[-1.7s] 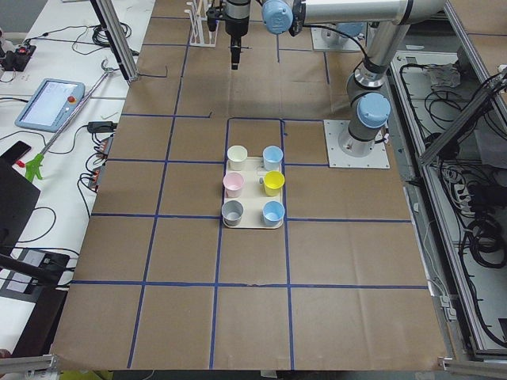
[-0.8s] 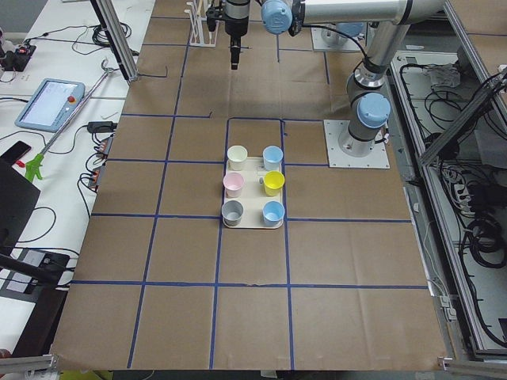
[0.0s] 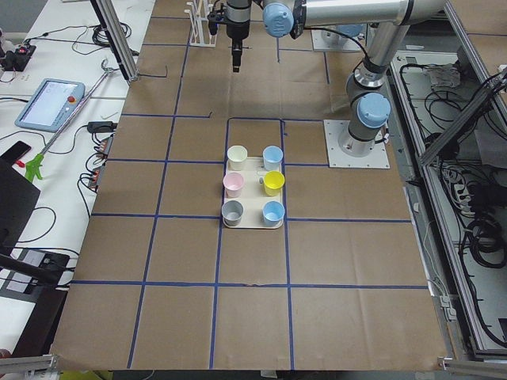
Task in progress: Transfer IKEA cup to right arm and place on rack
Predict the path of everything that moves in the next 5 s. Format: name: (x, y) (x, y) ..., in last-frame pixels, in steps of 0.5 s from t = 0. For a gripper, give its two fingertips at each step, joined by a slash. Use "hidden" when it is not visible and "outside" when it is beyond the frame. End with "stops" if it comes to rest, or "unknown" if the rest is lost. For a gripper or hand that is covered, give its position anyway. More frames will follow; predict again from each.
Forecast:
cream plastic cup: (237, 158) (237, 158) (237, 158) (237, 158) (237, 158) (236, 159) (236, 160) (235, 161) (236, 148) (237, 127) (231, 108)
robot's left gripper: (236, 73)/(237, 58) (236, 96)/(236, 78) (238, 121)/(238, 103) (235, 139)/(236, 122) (235, 152)/(236, 135) (236, 156)/(237, 139) (236, 157)/(237, 141) (237, 155)/(237, 150) (233, 147)/(233, 147) (236, 122)/(236, 122) (235, 101)/(235, 100)

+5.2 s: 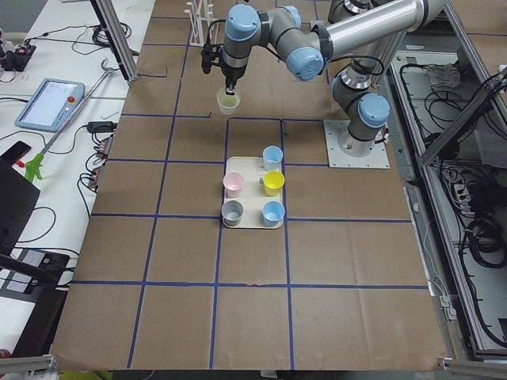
cream plastic cup: (228, 101) (212, 73) (204, 52) (211, 45) (216, 41) (218, 37) (221, 34) stops
robot's left gripper: (228, 91)/(228, 90) (214, 59)/(214, 59) (208, 46)/(208, 45) (220, 40)/(220, 40) (226, 38)/(227, 37) (229, 32)/(230, 32) stops
robot's right gripper: (247, 3)/outside outside outside outside/(245, 4) outside/(240, 14) (225, 7)/(238, 25) (222, 13)/(236, 30) (219, 20)/(232, 37) (219, 22)/(233, 39) (217, 26)/(231, 42) (215, 27)/(229, 43)

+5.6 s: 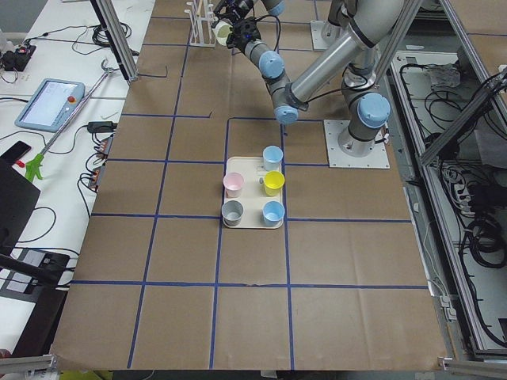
cream plastic cup: (223, 33) (223, 33) (220, 30) (216, 25) (212, 20) (199, 6) (193, 1) (189, 1) (186, 1) (187, 7) (189, 13)
robot's left gripper: (232, 30)/(232, 29) (232, 29)/(232, 29) (228, 31)/(236, 27) (222, 37)/(239, 25) (211, 50)/(227, 37) (193, 75)/(204, 58) (193, 85)/(199, 67) (218, 75)/(219, 58) (238, 66)/(238, 50) (251, 74)/(251, 57) (265, 93)/(265, 76)
robot's right gripper: (214, 28)/(228, 43) (215, 31)/(225, 42) (215, 30)/(225, 42) (213, 29)/(224, 41) (203, 16)/(212, 29) outside/(197, 3) outside outside outside (181, 2)/outside (184, 7)/(185, 1)

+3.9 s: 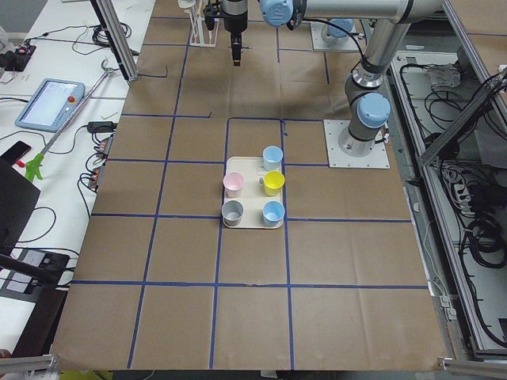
cream plastic cup: (186, 1) (187, 7) (188, 13) (189, 17) stops
light blue plastic cup: (273, 158) (273, 158) (273, 158) (273, 158) (273, 158) (273, 158) (273, 158) (273, 158) (266, 149) (259, 140) (252, 131)
robot's left gripper: (237, 66)/(237, 49) (249, 72)/(249, 56) (263, 90)/(263, 74) (277, 115)/(277, 99) (278, 136)/(278, 119) (272, 149)/(273, 131) (274, 155)/(275, 138) (275, 155)/(275, 140) (275, 151)/(276, 150) (266, 147)/(266, 147) (255, 124)/(255, 124)
robot's right gripper: outside (181, 1)/outside (184, 7)/(185, 1) (186, 6)/outside outside outside outside outside stops

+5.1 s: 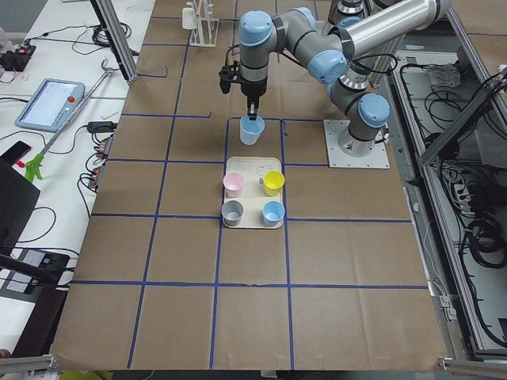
light blue plastic cup: (251, 130) (232, 103) (213, 76) (194, 49) (199, 43) (206, 41) (211, 38) (214, 35) (217, 31) stops
robot's left gripper: (253, 121)/(253, 120) (233, 96)/(233, 96) (205, 58)/(205, 57) (203, 42)/(204, 41) (202, 42)/(203, 42) (212, 42)/(212, 42) (224, 35)/(224, 35) (227, 32)/(227, 32) stops
robot's right gripper: outside outside outside outside/(215, 1) outside/(215, 8) (204, 2)/(216, 19) (201, 12)/(214, 29) (202, 15)/(214, 32) (203, 18)/(216, 35) (204, 21)/(217, 37) (206, 22)/(218, 38)

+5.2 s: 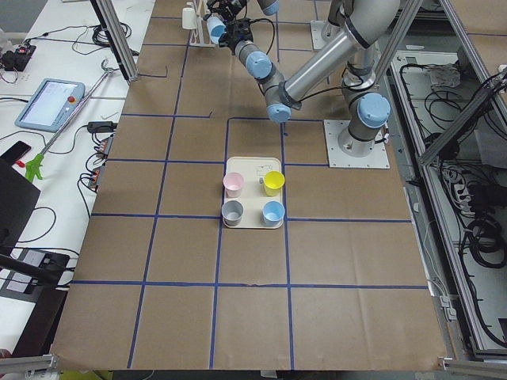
light blue plastic cup: (217, 30) (217, 30) (217, 30) (217, 31) (217, 31) (216, 30) (215, 29) (202, 12) hidden hidden hidden
robot's left gripper: (227, 31)/(227, 31) (227, 31)/(227, 31) (227, 31)/(228, 30) (226, 30)/(228, 30) (221, 33)/(233, 28) (215, 37)/(235, 28) (205, 49)/(224, 39) (186, 59)/(201, 43) (182, 67)/(190, 50) (213, 73)/(215, 56) (238, 69)/(239, 53)
robot's right gripper: (207, 22)/(219, 39) (208, 24)/(221, 40) (209, 27)/(220, 41) (209, 28)/(218, 40) (210, 28)/(218, 40) (209, 28)/(218, 40) (208, 27)/(217, 38) (193, 5)/(201, 17) outside outside outside

